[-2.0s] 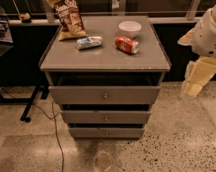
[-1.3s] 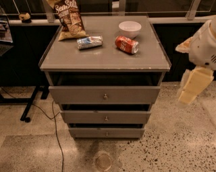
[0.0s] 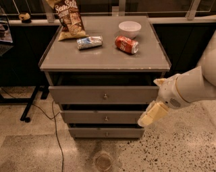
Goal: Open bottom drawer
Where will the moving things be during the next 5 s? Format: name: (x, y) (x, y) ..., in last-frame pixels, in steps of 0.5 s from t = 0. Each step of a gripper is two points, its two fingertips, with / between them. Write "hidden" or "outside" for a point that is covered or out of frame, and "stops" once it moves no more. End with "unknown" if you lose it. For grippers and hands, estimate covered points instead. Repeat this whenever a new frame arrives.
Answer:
robot gripper with yellow fingers: (154, 81)/(140, 124) (153, 93)/(137, 134) (150, 105)/(133, 141) (144, 113)/(130, 146) (142, 116)/(129, 148) (138, 118)/(126, 149) (132, 120)/(118, 148) (130, 122)/(115, 147) (128, 124)/(114, 145) (125, 127)/(115, 142) (119, 132)/(118, 136)

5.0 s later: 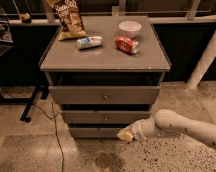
robot gripper with yellow fingers: (119, 132)/(118, 136) (120, 134)/(120, 137) (121, 135)/(121, 137) (122, 136)/(122, 138) (121, 135)/(121, 138) (120, 135)/(120, 137) (120, 133)/(120, 135) (123, 131)/(123, 133) (125, 130)/(125, 132) (127, 129)/(127, 131) (129, 128)/(128, 130)

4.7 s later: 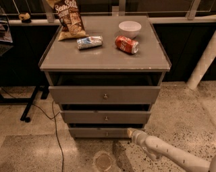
robot gripper with yellow fingers: (128, 128)/(128, 130) (129, 128)/(129, 130) (130, 128)/(129, 130) (131, 127)/(130, 129) (132, 126)/(132, 128) (131, 126)/(130, 128) stops

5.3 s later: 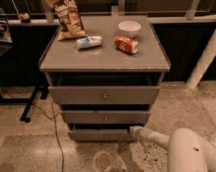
grey wooden drawer with brass knob: (106, 132) (106, 133) (106, 134) (106, 135) (106, 136) (106, 138) (106, 140) stops
robot gripper with yellow fingers: (131, 127)/(130, 129) (131, 129)/(131, 131) (132, 131)/(132, 133) (132, 132)/(132, 134) (132, 133)/(132, 135) (134, 136)/(133, 138) (136, 141)/(135, 143) (135, 141)/(134, 143) (133, 141)/(133, 144) (133, 142)/(132, 145) (134, 144)/(133, 147)

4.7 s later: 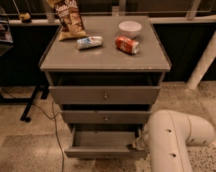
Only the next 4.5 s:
grey wooden drawer with brass knob: (106, 141) (106, 142) (106, 143) (106, 144) stops
robot gripper with yellow fingers: (133, 143)/(133, 145) (134, 145)/(134, 147) (135, 147)/(134, 149) (135, 148)/(135, 150) (136, 149)/(135, 151) (136, 149)/(136, 152) (137, 148)/(137, 151) (138, 146)/(138, 148) (138, 143)/(138, 145) (138, 143)/(138, 145)

